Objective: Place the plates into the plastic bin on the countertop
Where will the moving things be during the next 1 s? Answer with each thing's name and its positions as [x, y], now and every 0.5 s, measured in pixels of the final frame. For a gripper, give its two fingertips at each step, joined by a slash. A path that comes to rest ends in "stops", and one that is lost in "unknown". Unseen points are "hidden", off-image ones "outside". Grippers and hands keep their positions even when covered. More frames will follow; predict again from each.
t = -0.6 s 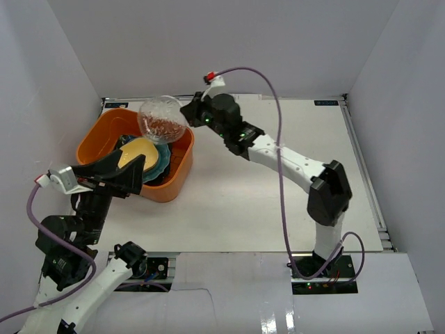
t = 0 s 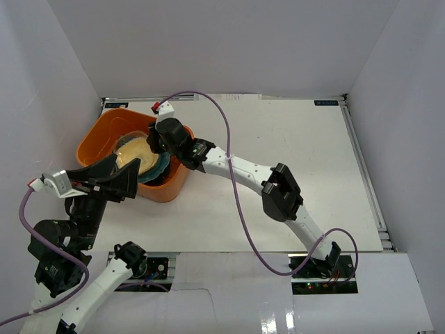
robot's left gripper: [115, 153]/[138, 157] [118, 149]/[140, 153] [150, 165]/[171, 170]
robot's right gripper: [148, 139]/[151, 138] [159, 140]/[180, 133] [246, 157]/[268, 152]

